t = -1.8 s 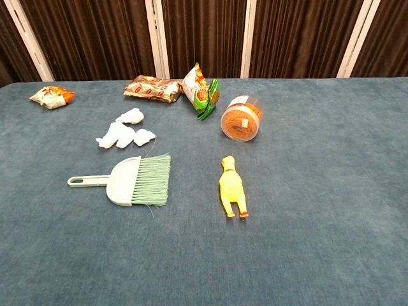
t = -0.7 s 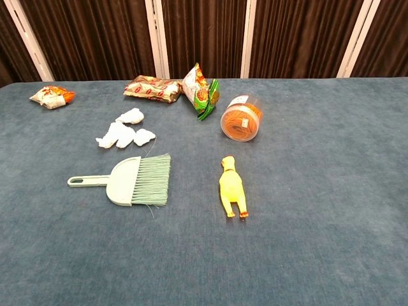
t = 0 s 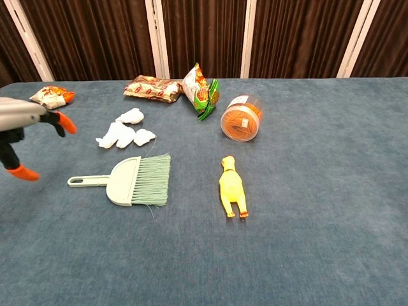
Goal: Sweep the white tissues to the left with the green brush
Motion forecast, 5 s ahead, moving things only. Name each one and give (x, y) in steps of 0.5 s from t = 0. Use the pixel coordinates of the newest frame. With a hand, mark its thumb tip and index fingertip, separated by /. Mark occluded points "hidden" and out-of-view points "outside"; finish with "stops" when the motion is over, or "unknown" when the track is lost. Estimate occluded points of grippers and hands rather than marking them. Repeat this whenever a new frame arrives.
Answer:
green hand brush: (130, 181) (130, 181) (130, 181) (130, 181) (130, 180) (133, 164) (135, 134) (151, 112) (141, 100) (136, 105) (127, 115)
left robot hand: (38, 177)/(75, 132) (65, 186)/(94, 151) (84, 192)/(106, 165) (90, 193)/(109, 169) (93, 194)/(105, 175) (96, 172)/(105, 156) (100, 123)/(100, 114) (117, 97)/(113, 90) (111, 83)/(109, 77) (107, 91)/(106, 85) (97, 104)/(95, 99)

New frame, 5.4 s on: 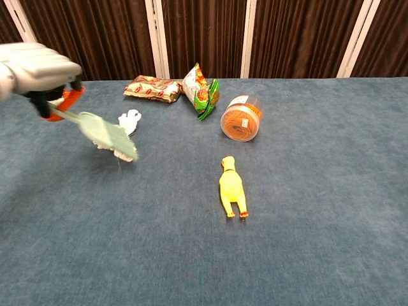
green hand brush: (99, 131) (61, 95) (123, 101) (120, 120) (62, 130) (37, 131) (93, 127) (66, 145) (2, 135) (43, 123) (81, 180)
crumpled white tissue: (129, 121) (140, 124) (140, 124) (136, 128) (122, 139) (111, 148) (109, 150) (95, 153) (65, 146) (71, 146) (71, 146)
small crumpled white tissue: (103, 142) (80, 147) (83, 146) (83, 146) (80, 147) (76, 149) (76, 150) (67, 154) (38, 164) stops
large crumpled white tissue: (117, 138) (117, 138) (117, 138) (114, 142) (102, 149) (93, 150) (93, 150) (81, 153) (54, 157) (59, 158) (59, 158)
round crumpled white tissue: (125, 153) (80, 169) (78, 172) stops
left robot hand: (62, 117)/(59, 110) (17, 73)/(16, 65) (90, 88)/(88, 81) (88, 112)/(85, 105) (62, 120)/(58, 113) outside (55, 118)/(51, 111) (43, 140)/(37, 134) outside (13, 124)/(7, 115) (29, 175)/(45, 145)

